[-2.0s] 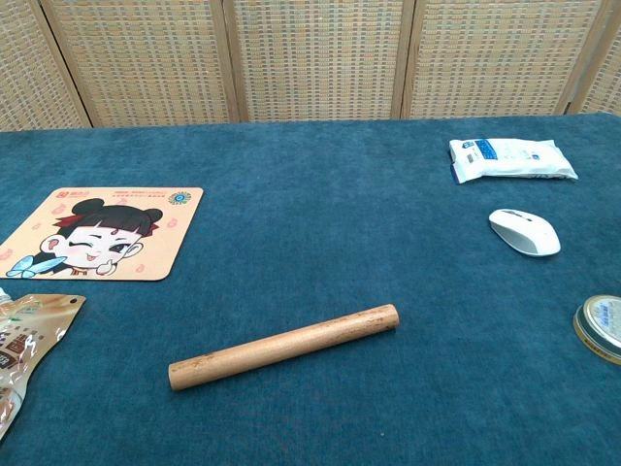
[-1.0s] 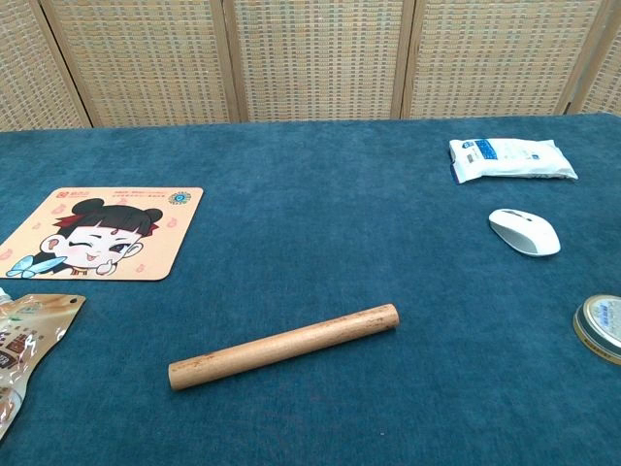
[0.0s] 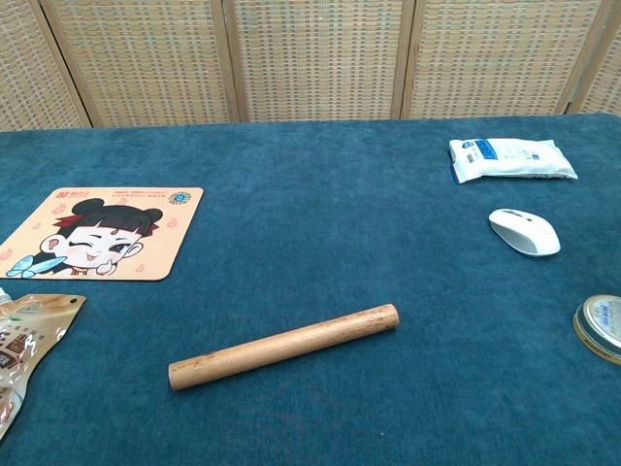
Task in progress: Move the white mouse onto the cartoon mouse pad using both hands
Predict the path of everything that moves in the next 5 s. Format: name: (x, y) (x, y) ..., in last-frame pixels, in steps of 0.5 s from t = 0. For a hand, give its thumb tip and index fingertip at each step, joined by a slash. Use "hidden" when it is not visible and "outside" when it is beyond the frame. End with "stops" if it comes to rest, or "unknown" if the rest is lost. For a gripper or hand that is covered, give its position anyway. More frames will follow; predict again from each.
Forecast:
white computer mouse: (525, 232) (525, 232) (525, 232) (525, 232) (525, 232) (517, 231) (504, 230) (490, 232) (479, 232) (474, 231) (473, 231)
right robot hand: outside (610, 191)/(574, 90) (583, 207)/(550, 112) (569, 222)/(538, 135) (565, 226)/(536, 144) (552, 228)/(521, 150) (536, 231)/(505, 151) (517, 235)/(487, 150) (499, 239)/(468, 152) (483, 244)/(451, 159) (469, 247)/(436, 160)

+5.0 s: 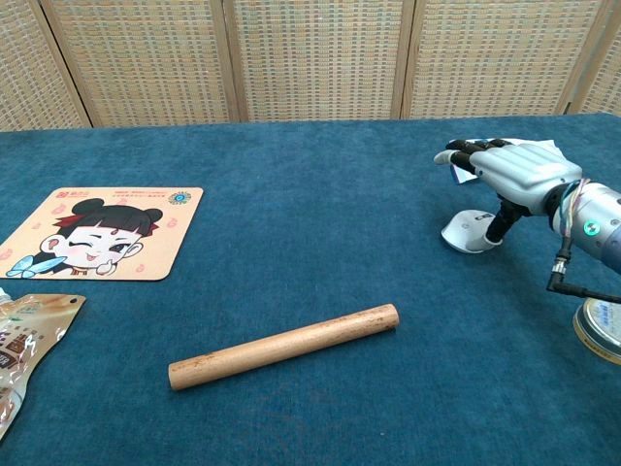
white computer mouse: (473, 231) (473, 228) (475, 224) (475, 224) (475, 224) (475, 224) (475, 224) (475, 224) (477, 225) (474, 224) (460, 222)
right robot hand: (469, 247)/(436, 160) (461, 239)/(431, 153) (457, 234)/(427, 151) (464, 226)/(429, 146) (483, 236)/(443, 169) (484, 241)/(448, 183) (487, 243)/(456, 192) (486, 247)/(457, 201) (486, 248)/(460, 205) (482, 246)/(458, 204) (469, 245)/(445, 202)

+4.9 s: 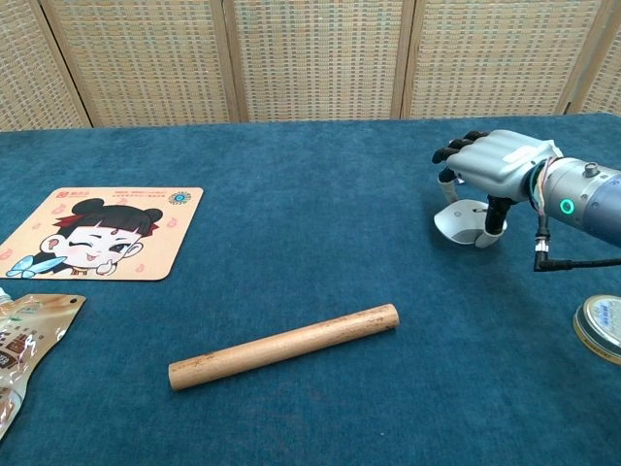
white computer mouse: (470, 221) (423, 223) (359, 223) (298, 232) (273, 247) (273, 253) stops
left robot hand: outside outside outside outside outside outside outside outside outside (21, 188)/(96, 68) (64, 182)/(153, 89)
right robot hand: (478, 245)/(454, 202) (434, 247)/(406, 202) (372, 247)/(344, 203) (312, 254)/(283, 211) (287, 263)/(241, 205) (298, 250)/(239, 169) (345, 204)/(293, 110) outside outside outside outside

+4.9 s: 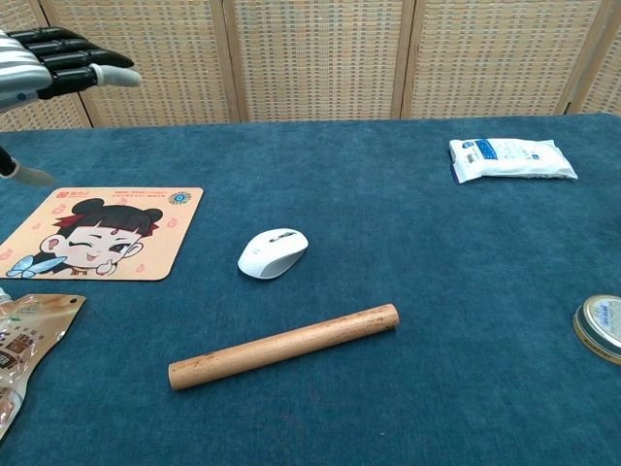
white computer mouse: (273, 253) (273, 253) (273, 253) (273, 253) (273, 253) (273, 253) (273, 253) (273, 253) (275, 252) (282, 252) (294, 250)
left robot hand: (52, 181)/(139, 80) (110, 189)/(211, 129) (159, 191)/(264, 150) (179, 208)/(283, 187) (198, 221)/(301, 211) (212, 231)/(318, 215) (222, 241)/(327, 224) (231, 251)/(335, 234) (241, 253)/(344, 234) (249, 254)/(353, 236) (267, 257)/(371, 239)

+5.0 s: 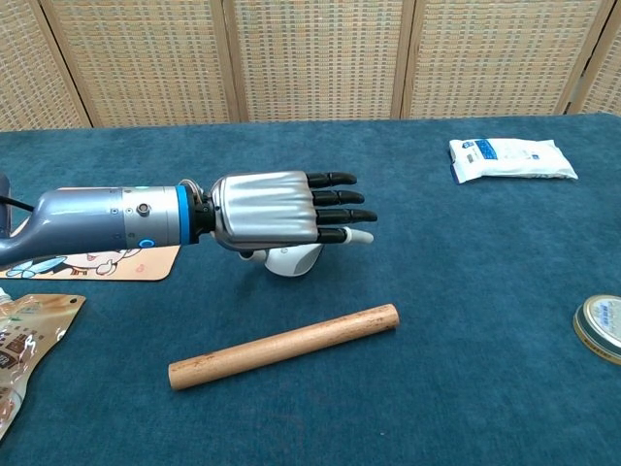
white computer mouse: (294, 250) (305, 249) (313, 248) (313, 248) (313, 248) (313, 248) (313, 248) (313, 248) (311, 249) (308, 247) (300, 238)
left robot hand: (267, 257)/(371, 239) (280, 257)/(385, 230) (285, 252)/(387, 212) (272, 239)/(354, 183) (274, 244)/(342, 202) (281, 248)/(341, 215) (289, 254)/(344, 224) (290, 257)/(340, 230) (289, 262)/(336, 235) (286, 264)/(331, 238) (278, 252)/(323, 228)

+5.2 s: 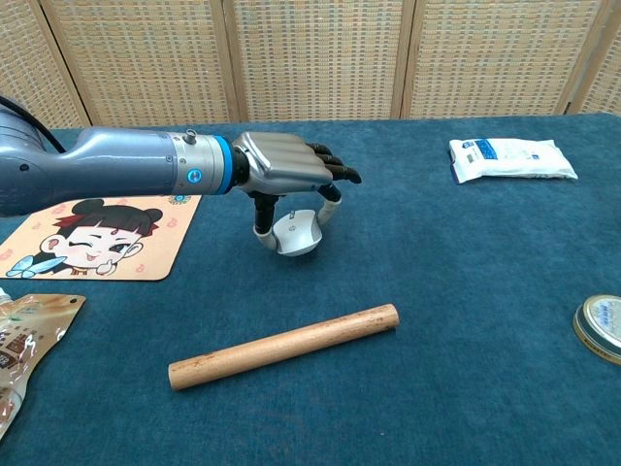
white computer mouse: (296, 233) (268, 210) (188, 193) (125, 198) (94, 216) (84, 228) (87, 228) (82, 223) (88, 222) stops
left robot hand: (275, 246)/(319, 222) (244, 223)/(290, 199) (161, 206)/(212, 185) (98, 207)/(148, 190) (66, 222)/(118, 209) (56, 233)/(109, 223) (59, 232)/(112, 224) (55, 227)/(108, 219) (55, 223)/(138, 211) (37, 177)/(137, 147) (45, 177)/(117, 90)

